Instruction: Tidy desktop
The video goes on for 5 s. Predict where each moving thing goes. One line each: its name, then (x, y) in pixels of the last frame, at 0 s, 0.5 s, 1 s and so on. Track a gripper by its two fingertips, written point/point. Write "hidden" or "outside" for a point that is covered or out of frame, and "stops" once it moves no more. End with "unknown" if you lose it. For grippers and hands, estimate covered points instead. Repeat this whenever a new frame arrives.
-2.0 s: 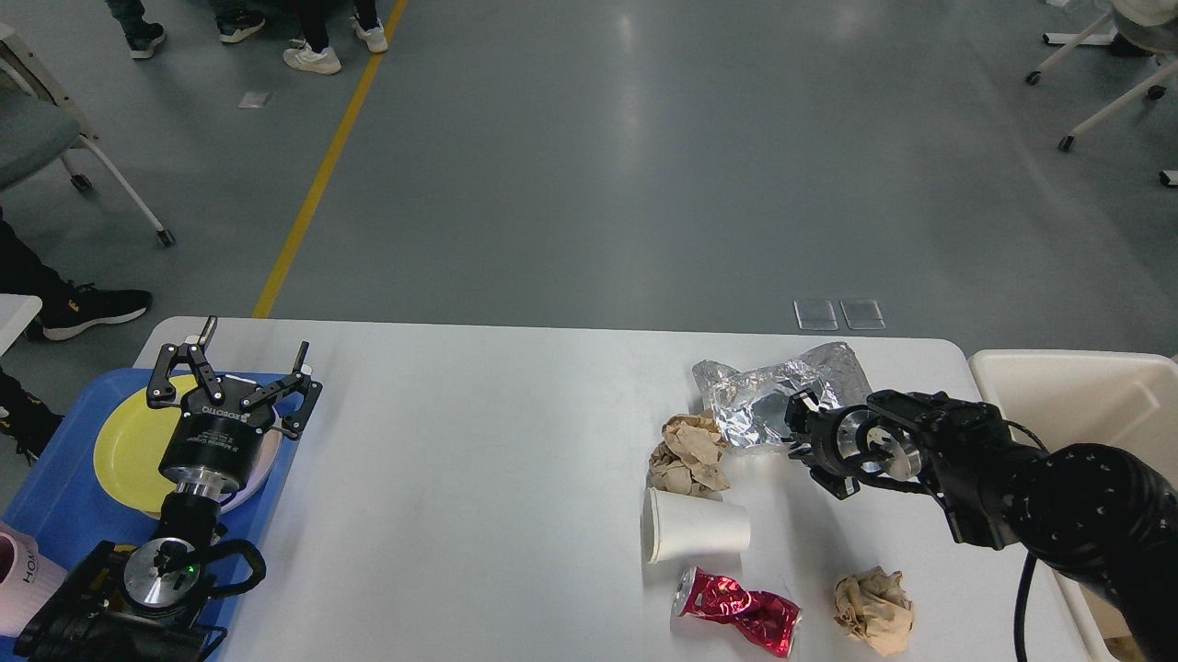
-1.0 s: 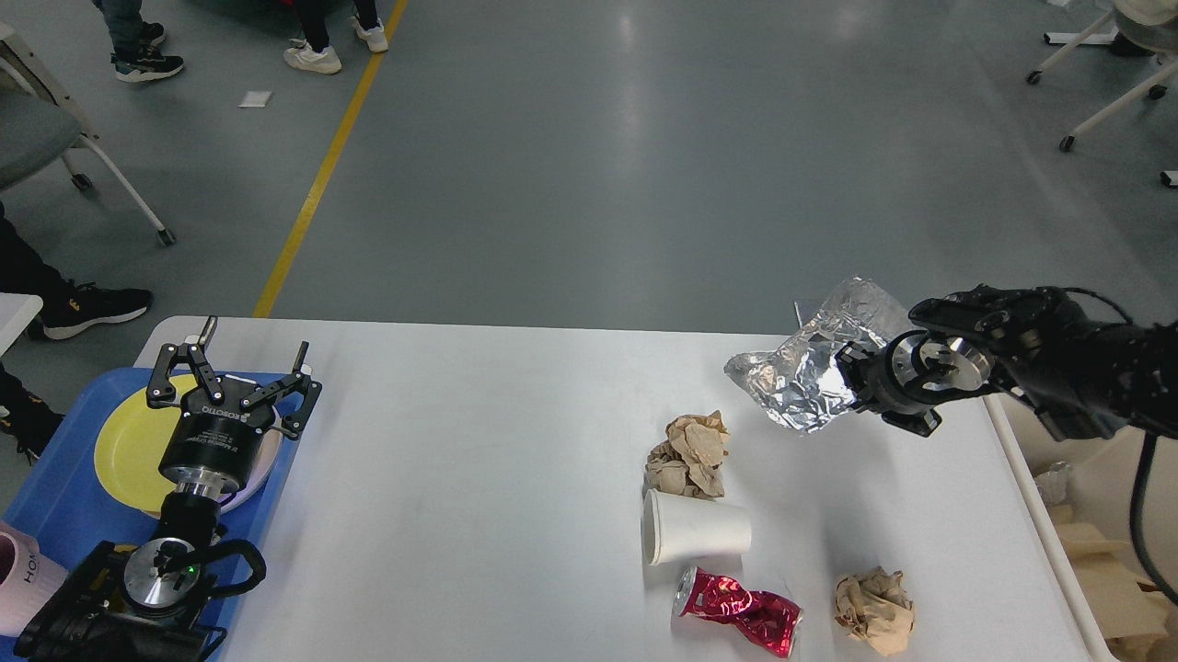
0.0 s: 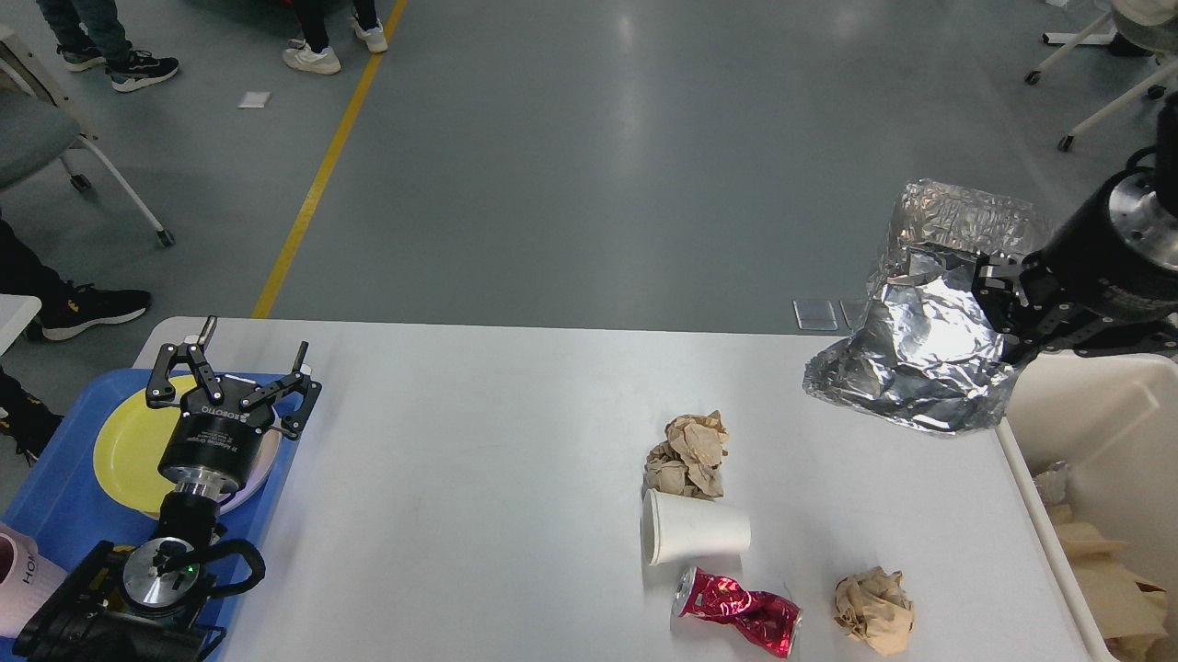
crumpled aluminum foil: (926, 313) (1061, 369) (1138, 434) (1124, 505) (1131, 551) (1138, 608) (1139, 618) stops
robot's right gripper: (1013, 355)/(1013, 355) (1164, 409)/(1164, 409) outside outside (1173, 559)/outside (1164, 543)/outside (1066, 453)/(1160, 484) (930, 395)/(1043, 396) (879, 403)/(1003, 401) (820, 444)/(923, 454) (861, 544)/(950, 565)

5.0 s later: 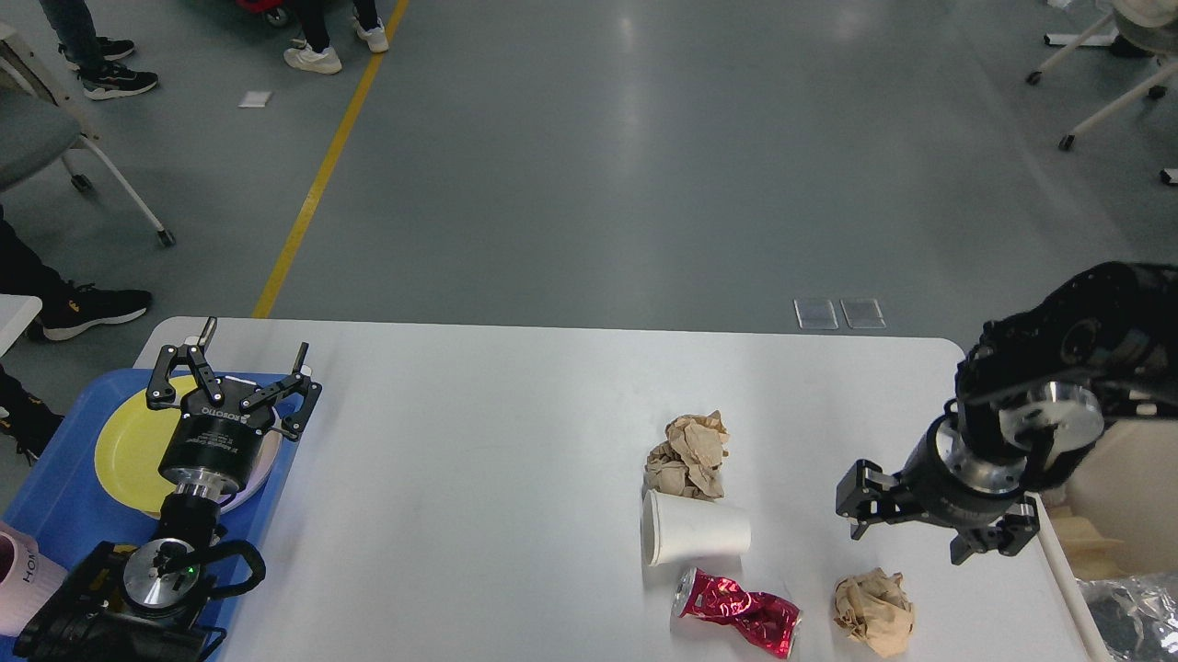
crumpled brown paper ball: (874, 610) (874, 614) (880, 614) (903, 539) (926, 464) (951, 408) (1016, 399) (1098, 478) (1176, 561) hidden hidden
robot's right gripper: (858, 535)/(948, 555) (831, 605)/(906, 631) (867, 616)/(867, 616) (870, 615)/(870, 615) (887, 534)/(887, 534) (930, 412)/(930, 412) (1030, 399)/(1030, 399) outside outside (1123, 564)/outside (1111, 560)/outside

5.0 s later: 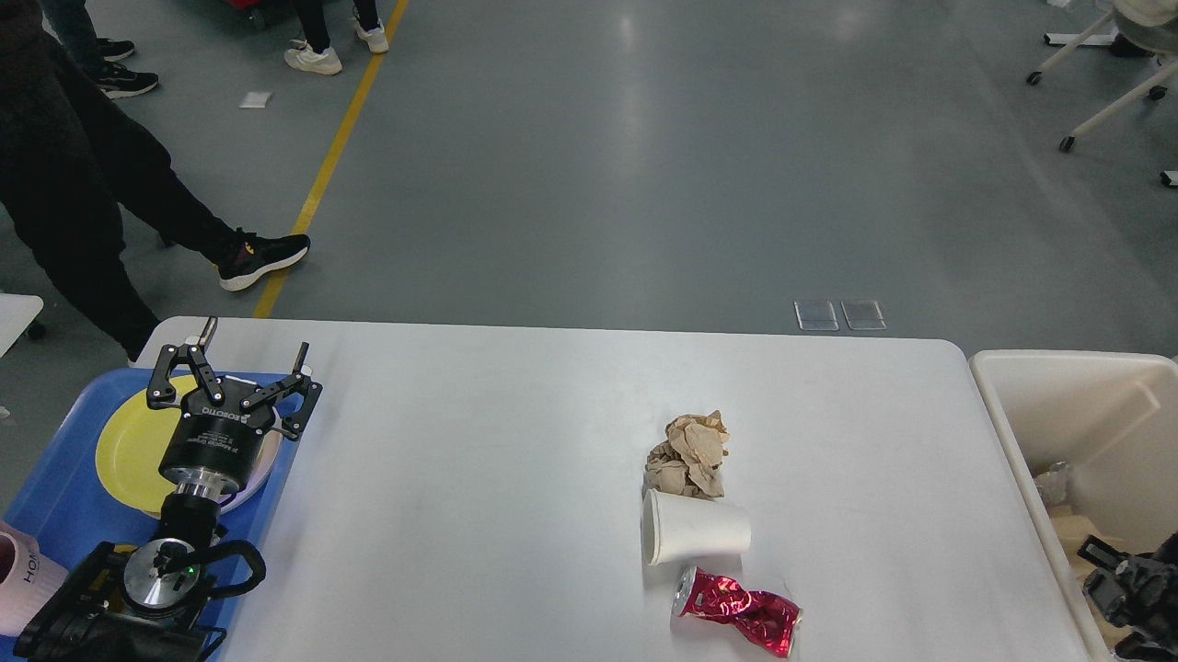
crumpled brown paper wad: (688, 456) (688, 456) (688, 456) (688, 456) (688, 456) (688, 456) (688, 459) (687, 461) (684, 451) (685, 434) (733, 413)
robot's right gripper: (1111, 559)/outside (1098, 498)/outside (933, 386)/(1028, 403) (875, 385)/(996, 391) (817, 317)/(920, 330) (688, 389)/(760, 409) (650, 422)/(715, 444) (672, 423)/(731, 447) (698, 449)/(698, 449) (705, 437)/(705, 437) (743, 384)/(743, 384)

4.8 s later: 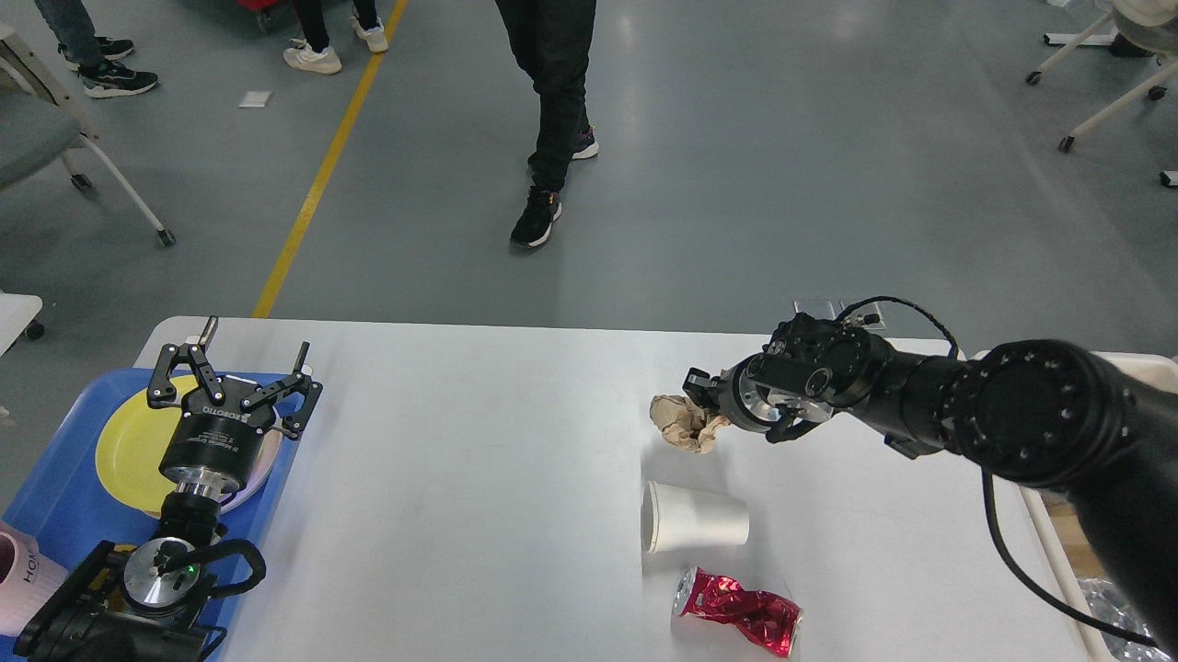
crumpled brown paper wad: (688, 421) (791, 403) (894, 388) (1018, 405) (1141, 499) (1115, 562) (1110, 566) (1097, 560) (1078, 535) stops
robot's right gripper: (709, 419)/(709, 419) (822, 376)/(822, 376) (911, 370)/(911, 370) (1077, 390)/(1077, 390) outside (1137, 561)/(1137, 561) (1107, 570)/(1170, 607) (1115, 544)/outside (1095, 529)/outside (971, 462)/(1078, 477) (880, 377)/(1006, 385)

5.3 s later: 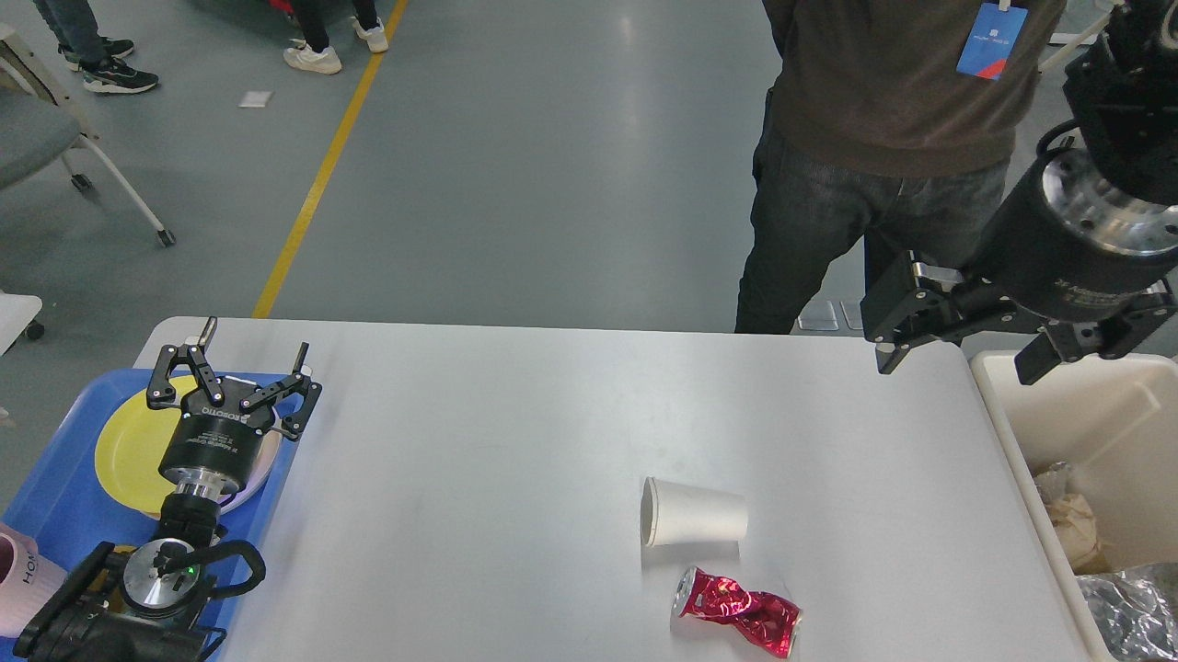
crushed red can: (738, 610) (738, 610) (738, 610) (738, 610) (754, 627) (766, 621) (769, 559) (904, 449) (1102, 430) (1176, 491) hidden
robot's right gripper: (884, 367)/(1012, 374) (764, 483)/(858, 486) (716, 619)/(762, 567) (729, 624)/(772, 574) (742, 651)/(773, 612) (771, 655)/(771, 655) (766, 593)/(766, 593) (885, 469)/(885, 469) (1068, 403)/(1068, 403) outside (1172, 573)/outside

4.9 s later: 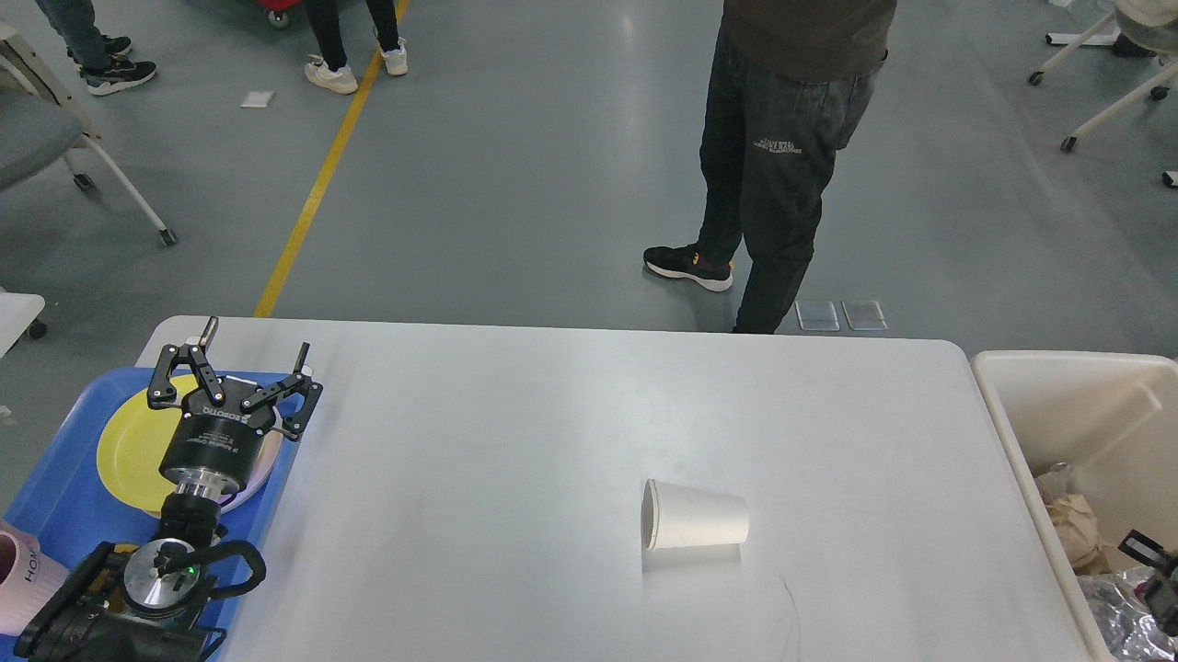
crushed red can: hidden (1119, 616) (1121, 625) (1128, 636) stops
robot's right gripper: outside (1109, 566)/outside (1116, 518)/outside (968, 406)/(1063, 425) (859, 416)/(975, 412) (818, 408)/(931, 397) (718, 441)/(804, 477) (664, 473)/(706, 545) (655, 471)/(670, 544) (668, 500)/(678, 535) (670, 522)/(670, 522)

